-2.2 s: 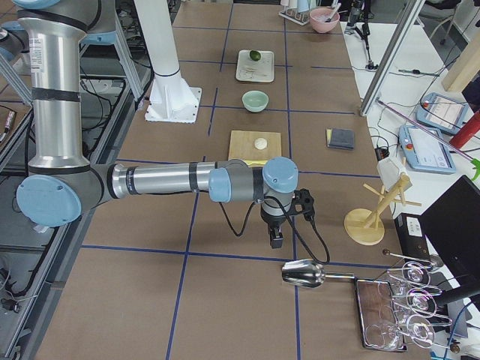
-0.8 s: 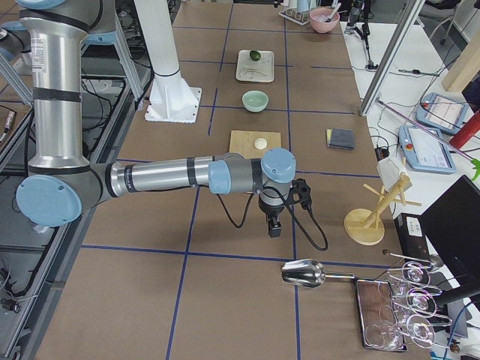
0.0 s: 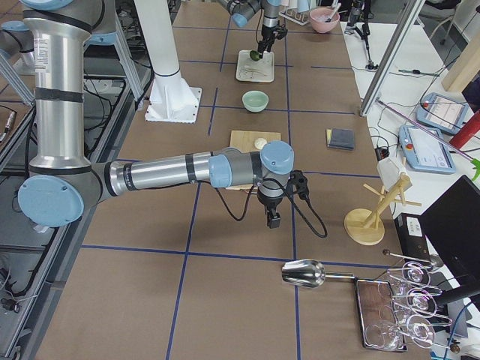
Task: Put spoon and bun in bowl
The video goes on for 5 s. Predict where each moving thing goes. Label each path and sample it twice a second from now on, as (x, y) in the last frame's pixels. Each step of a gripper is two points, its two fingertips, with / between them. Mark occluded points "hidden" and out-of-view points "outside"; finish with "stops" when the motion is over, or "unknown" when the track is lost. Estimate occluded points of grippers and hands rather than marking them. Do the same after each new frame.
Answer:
white spoon: (253, 71) (253, 71) (253, 71) (253, 71) (253, 71) (257, 78) (262, 86) (264, 91) (263, 94) (262, 97) hidden
robot's left gripper: (266, 54)/(259, 60) (261, 66)/(255, 71) (259, 70)/(255, 74) (258, 72)/(255, 75) (258, 72)/(257, 73) (262, 82)/(262, 83) (266, 90)/(266, 91) (265, 92)/(266, 93) (262, 87)/(266, 92) (263, 74)/(266, 80) (270, 57)/(268, 64)
robot's right gripper: (263, 200)/(270, 224) (263, 200)/(269, 223) (263, 199)/(270, 223) (263, 199)/(270, 222) (263, 198)/(270, 221) (263, 192)/(269, 216) (263, 189)/(269, 212) (263, 187)/(268, 211) (263, 186)/(268, 210) (269, 165)/(271, 186) (270, 138)/(270, 155)

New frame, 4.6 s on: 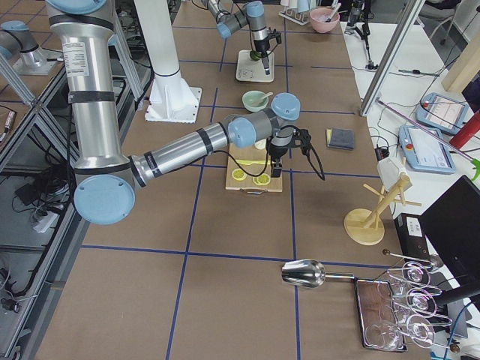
round white bun: (260, 143) (260, 143) (260, 143) (260, 143) (260, 143) (261, 143) (262, 140) (263, 133) (261, 115) (259, 97) (253, 96)
robot's left gripper: (265, 70)/(267, 76) (272, 53)/(270, 60) (275, 48)/(272, 55) stops
robot's right gripper: (271, 157)/(273, 177) (268, 133)/(268, 149) (264, 131)/(262, 146) (260, 136)/(258, 150) (258, 136)/(257, 150) (260, 138)/(259, 151) (261, 142)/(260, 149) (264, 134)/(264, 138) (263, 110)/(262, 115) (259, 92)/(257, 99) (260, 87)/(255, 100)

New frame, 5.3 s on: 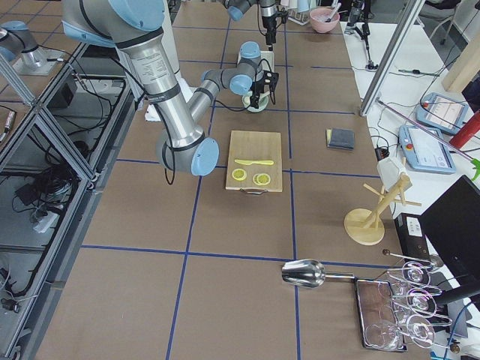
robot's left gripper: (273, 45)/(270, 52) (280, 30)/(275, 38) (288, 8)/(281, 15) outside/(281, 5) outside outside outside outside outside outside/(259, 0) outside/(258, 0)
robot's right gripper: (261, 94)/(256, 108) (263, 130)/(261, 147) (264, 168)/(266, 188) (264, 195)/(268, 218) (263, 202)/(266, 227) (261, 206)/(263, 231) (259, 210)/(261, 236) (260, 214)/(262, 239) (262, 212)/(264, 237) (263, 217)/(265, 242) (260, 220)/(262, 245)

